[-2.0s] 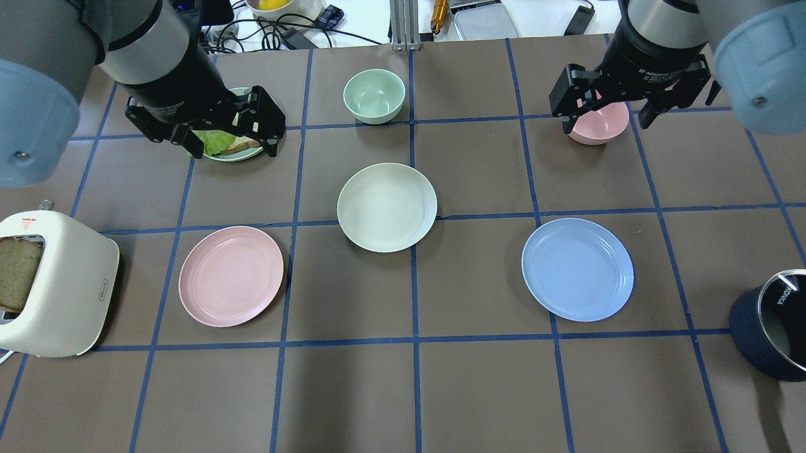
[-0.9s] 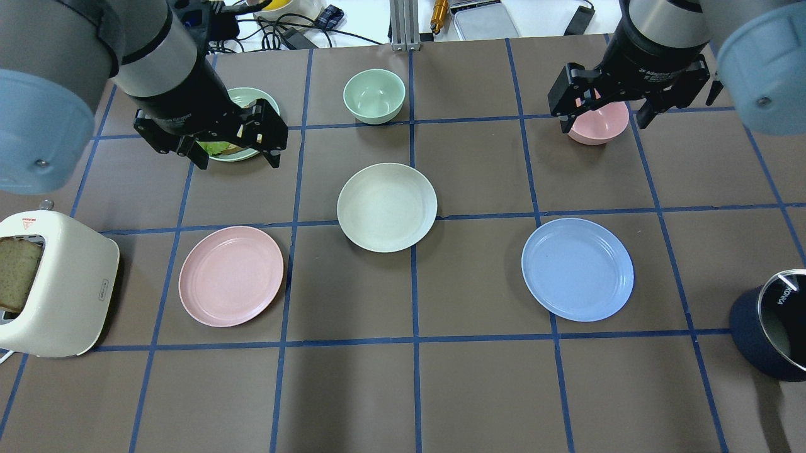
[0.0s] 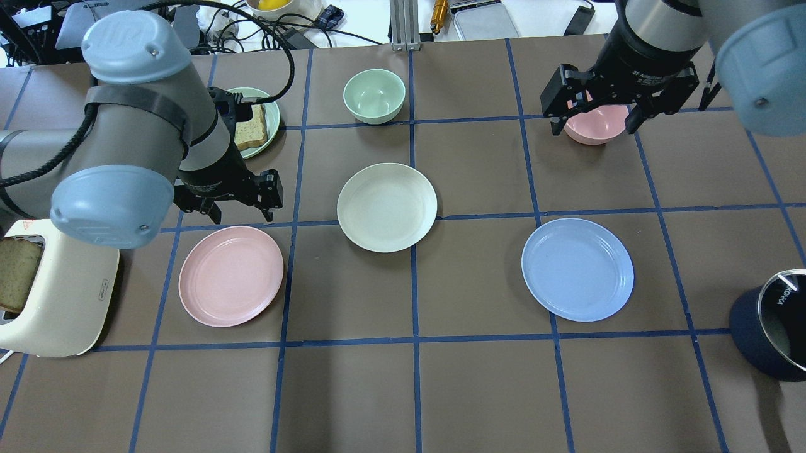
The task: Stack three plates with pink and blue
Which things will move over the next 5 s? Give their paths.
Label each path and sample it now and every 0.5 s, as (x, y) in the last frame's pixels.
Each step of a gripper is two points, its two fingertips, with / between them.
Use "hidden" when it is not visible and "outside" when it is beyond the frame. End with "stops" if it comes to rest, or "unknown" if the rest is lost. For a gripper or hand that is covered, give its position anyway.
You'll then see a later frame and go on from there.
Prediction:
pink plate: (230, 276) (230, 276) (230, 276) (230, 276) (230, 276) (230, 276) (230, 276) (227, 272) (223, 256) (228, 222) (275, 181)
blue plate: (577, 269) (577, 269) (577, 269) (577, 269) (577, 269) (577, 269) (575, 268) (581, 250) (591, 222) (590, 215) (592, 208)
robot's left gripper: (224, 225)/(270, 222) (246, 245)/(279, 241) (262, 254)/(283, 252) (267, 261)/(288, 258) (271, 264)/(289, 261) (274, 265)/(289, 263) (277, 264)/(288, 263) (274, 261)/(276, 261) (268, 250)/(270, 250) (282, 212)/(284, 212) (328, 177)/(330, 177)
robot's right gripper: (555, 138)/(622, 138) (571, 183)/(631, 186) (601, 227)/(653, 229) (611, 245)/(656, 246) (608, 261)/(645, 263) (615, 265)/(630, 266) (621, 266)/(624, 266) (639, 236)/(642, 236) (648, 215)/(651, 215) (645, 214)/(647, 214) (648, 204)/(651, 204)

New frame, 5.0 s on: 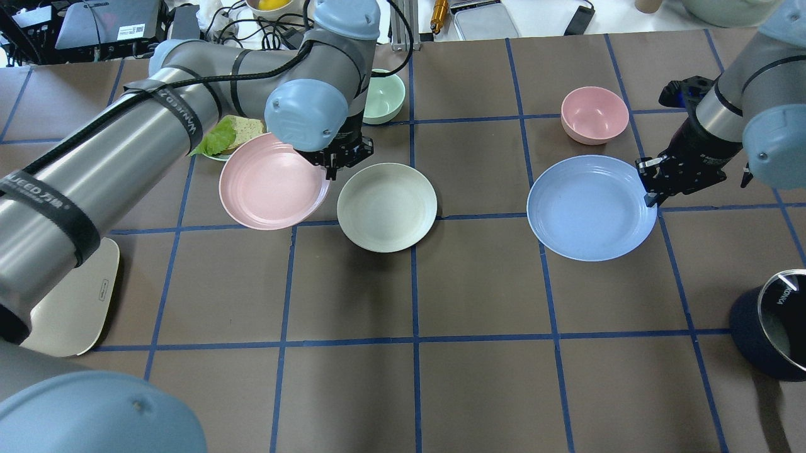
pink plate: (275, 181) (306, 170) (342, 183) (379, 200) (388, 206) (391, 202) (388, 201) stops
blue plate: (592, 208) (592, 205) (591, 207) (590, 209) (587, 209) (584, 208) (581, 209) (578, 210) (575, 210) (570, 211) (552, 210)
robot's left gripper: (328, 177)/(330, 177) (380, 168)/(382, 168) (418, 182)/(420, 182) (434, 196)/(436, 196) (435, 197)/(437, 197) (438, 191)/(440, 190) (434, 191)/(435, 191) (430, 191)/(431, 191) (426, 191)/(431, 190) (418, 188)/(442, 186) (405, 161)/(435, 159)
robot's right gripper: (648, 204)/(651, 204) (647, 201)/(650, 201) (647, 203)/(650, 203) (647, 204)/(650, 204) (644, 203)/(646, 203) (640, 203)/(643, 203) (637, 205)/(640, 205) (635, 206)/(637, 206) (631, 206)/(633, 207) (628, 206)/(631, 207) (615, 210)/(618, 210)

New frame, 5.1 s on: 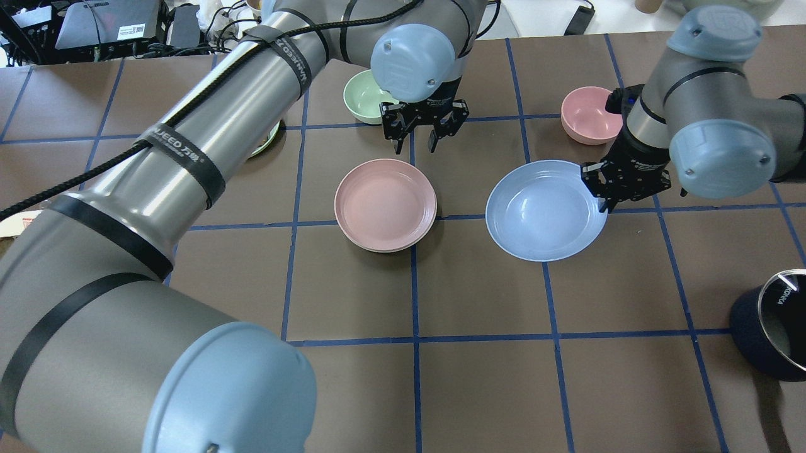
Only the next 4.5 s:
blue plate: (547, 210) (493, 208) (445, 197) (403, 187) (388, 194) (385, 198) stops
robot's left gripper: (397, 151)/(428, 149) (358, 125)/(392, 125) (317, 111)/(351, 113) (280, 133)/(312, 134) (247, 148)/(278, 148) (227, 169)/(260, 170) (216, 190)/(255, 190) (210, 193)/(264, 192) (201, 183)/(268, 180) (197, 181)/(265, 179)
robot's right gripper: (602, 210)/(604, 210) (541, 213)/(543, 213) (493, 211)/(495, 212) (451, 201)/(453, 202) (434, 207)/(436, 208) (430, 210)/(432, 211) (434, 186)/(459, 196) (471, 153)/(521, 162) (534, 154)/(596, 157) (569, 163)/(639, 161)

